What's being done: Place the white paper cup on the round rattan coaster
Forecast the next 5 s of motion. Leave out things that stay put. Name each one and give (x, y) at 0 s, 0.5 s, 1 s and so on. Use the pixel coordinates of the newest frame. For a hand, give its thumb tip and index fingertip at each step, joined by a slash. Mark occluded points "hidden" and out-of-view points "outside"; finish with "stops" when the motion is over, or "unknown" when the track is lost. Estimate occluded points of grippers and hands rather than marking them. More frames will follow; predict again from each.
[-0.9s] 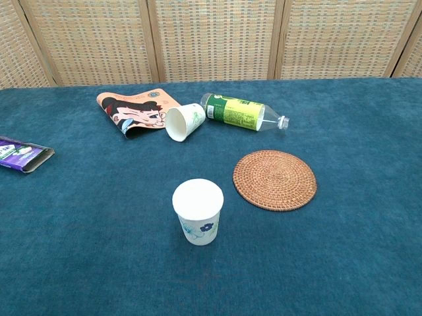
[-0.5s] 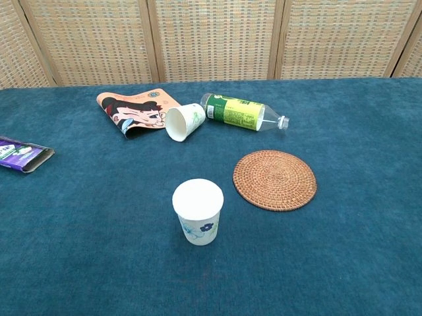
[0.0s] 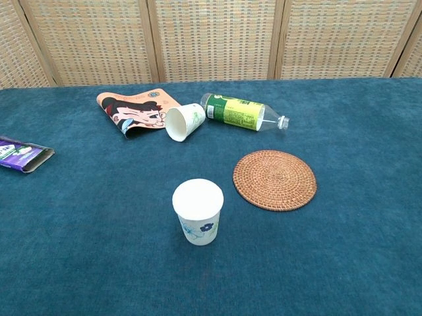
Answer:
white paper cup with blue flowers: (198, 211) (198, 211) (198, 211) (198, 211) (198, 211) (198, 211) (198, 211) (200, 212) (202, 214) (217, 190) (265, 157)
five-fingered robot hand: outside outside outside (338, 182)/(291, 105) (260, 205)/(219, 136) (229, 226)/(191, 161) (210, 234)/(174, 173) (214, 238)/(182, 182) (217, 239)/(191, 191) (228, 213)/(204, 171) (275, 176)/(253, 140)

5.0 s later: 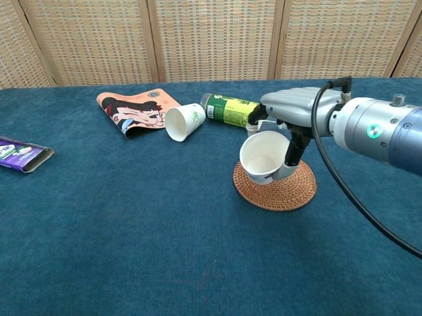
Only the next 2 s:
white paper cup with blue flowers: (265, 157) (292, 158) (290, 155) stops
five-fingered robot hand: (275, 176)/(253, 140) (301, 176)/(282, 140) (298, 169)/(270, 113) (354, 144)/(320, 76) (411, 129)/(400, 64)

